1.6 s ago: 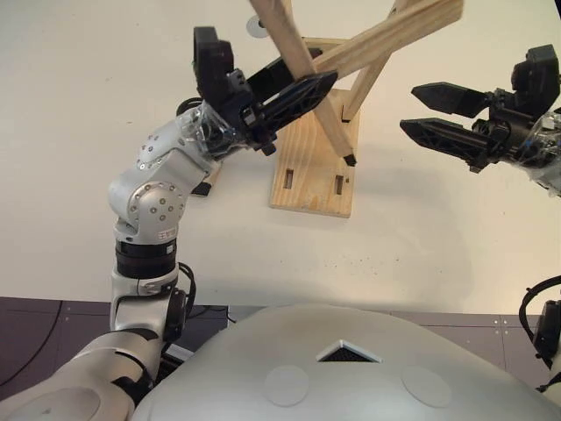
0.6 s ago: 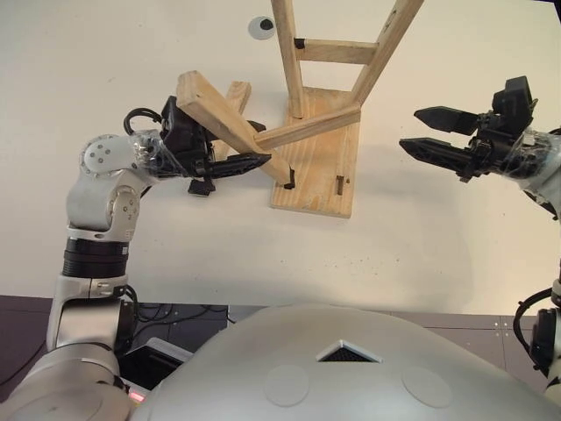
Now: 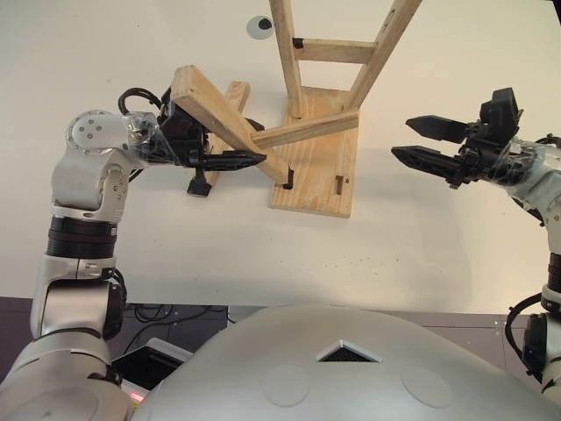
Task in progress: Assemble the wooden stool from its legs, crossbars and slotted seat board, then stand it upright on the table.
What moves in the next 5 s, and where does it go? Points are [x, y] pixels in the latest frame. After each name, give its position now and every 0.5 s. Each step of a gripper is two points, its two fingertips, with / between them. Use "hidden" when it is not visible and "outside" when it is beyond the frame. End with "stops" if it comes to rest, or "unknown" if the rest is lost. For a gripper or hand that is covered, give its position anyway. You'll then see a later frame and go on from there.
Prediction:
wooden leg with crossbar: [247, 123] [257, 127] [266, 132] [275, 137] [280, 138] [280, 144] stops
slotted wooden leg: [220, 138] [220, 138] [220, 138] [220, 138] [220, 138] [220, 138] [187, 75] [154, 13] hidden hidden hidden
left gripper: [266, 157]/[264, 128] [274, 160]/[272, 131] [282, 164]/[281, 134] [290, 168]/[289, 138] [269, 164]/[254, 144] [239, 156]/[211, 145] [202, 91]/[168, 83] [188, 22]/[154, 16] [267, 0]/[243, 0] [293, 0]/[275, 0] [292, 25]/[282, 6]
right gripper: [391, 151]/[405, 122] [386, 155]/[401, 127] [382, 160]/[397, 133] [377, 164]/[393, 139] [375, 165]/[392, 139] [373, 167]/[390, 142] [426, 89]/[443, 75] [479, 11]/[495, 8] outside outside outside

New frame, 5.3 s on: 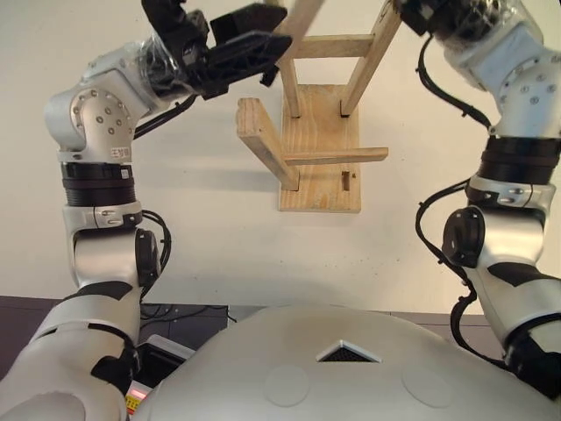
wooden stool seat with attached legs: [323, 107] [323, 107] [323, 107] [319, 109] [307, 102] [304, 104] [297, 108] [288, 111] [273, 111] [276, 109] [280, 108]
wooden leg with crossbar: [280, 145] [280, 145] [280, 145] [277, 145] [261, 136] [255, 141] [242, 149] [232, 158] [219, 163] [224, 162] [227, 158]
slotted wooden leg: [306, 7] [402, 67] [399, 88] [434, 128] [406, 134] [397, 133] [383, 138] [366, 146] [348, 143] [354, 141] [357, 141]
left gripper: [292, 39]/[287, 10] [270, 96]/[258, 73] [266, 92]/[252, 74] [267, 92]/[252, 75] [270, 103]/[255, 84] [269, 103]/[253, 84] [266, 96]/[250, 78] [267, 97]/[251, 79] [274, 102]/[258, 82] [267, 113]/[248, 97] [253, 126]/[228, 112]
right gripper: [342, 0]/[355, 0] [386, 75]/[403, 60] [374, 113]/[387, 92] [404, 152]/[408, 126] [375, 162]/[378, 132] [366, 162]/[369, 131] [354, 169]/[357, 137] [337, 178]/[339, 145] [327, 175]/[324, 143] [338, 201]/[338, 188] [343, 178]/[344, 145]

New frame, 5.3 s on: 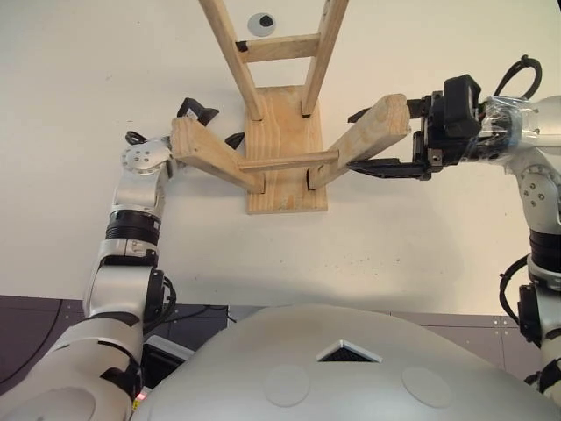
wooden stool seat with attached legs: [282, 108] [293, 109] [288, 111] [294, 109] [300, 108] [296, 95] [290, 87] [294, 101] [304, 128] [306, 145] [300, 154]
wooden leg with crossbar: [229, 155] [234, 145] [231, 143] [240, 144] [250, 145] [286, 119] [293, 101] [313, 118] [355, 155] [381, 153] [390, 123]
slotted wooden leg: [359, 141] [366, 139] [358, 136] [369, 134] [380, 132] [392, 80] [392, 53] [390, 54] [392, 63] [384, 65] [367, 72]
left gripper: [245, 133]/[216, 122] [254, 131]/[226, 118] [254, 137]/[228, 124] [250, 134]/[223, 121] [245, 132]/[217, 118] [245, 128]/[216, 117] [246, 128]/[217, 117] [250, 141]/[224, 123] [255, 164]/[234, 132] [252, 178]/[237, 149] [240, 170]/[232, 159]
right gripper: [346, 165]/[348, 120] [337, 161]/[337, 125] [330, 158]/[330, 125] [335, 196]/[335, 158] [339, 235]/[339, 191] [300, 187]/[314, 149] [284, 153]/[299, 129] [303, 161]/[314, 141] [335, 191]/[346, 165] [356, 200]/[363, 176] [370, 185]/[371, 172]

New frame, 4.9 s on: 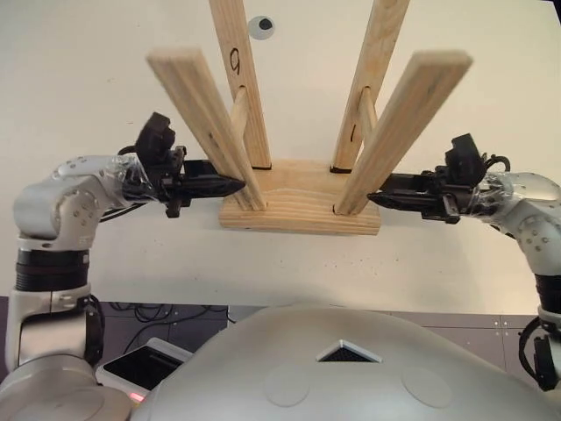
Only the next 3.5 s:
wooden stool seat with attached legs: [302, 154] [292, 152] [288, 152] [288, 152] [288, 153] [297, 117] [312, 40] [309, 9]
wooden leg with crossbar: [394, 132] [370, 86] [362, 70] [362, 70] [363, 73] [364, 77] hidden [371, 26]
slotted wooden leg: [372, 63] [346, 109] [337, 125] [337, 125] [338, 127] [338, 131] hidden [348, 4]
left gripper: [245, 184]/[235, 168] [218, 115]/[222, 124] [217, 139]/[219, 131] [231, 210]/[222, 164] [233, 192]/[227, 163] [224, 141]/[221, 128] [216, 75]/[211, 67] outside
right gripper: [367, 196]/[370, 178] [382, 142]/[377, 148] [367, 162]/[366, 153] [337, 220]/[345, 176] [338, 207]/[345, 182] [358, 173]/[365, 156] [387, 124]/[396, 112] outside

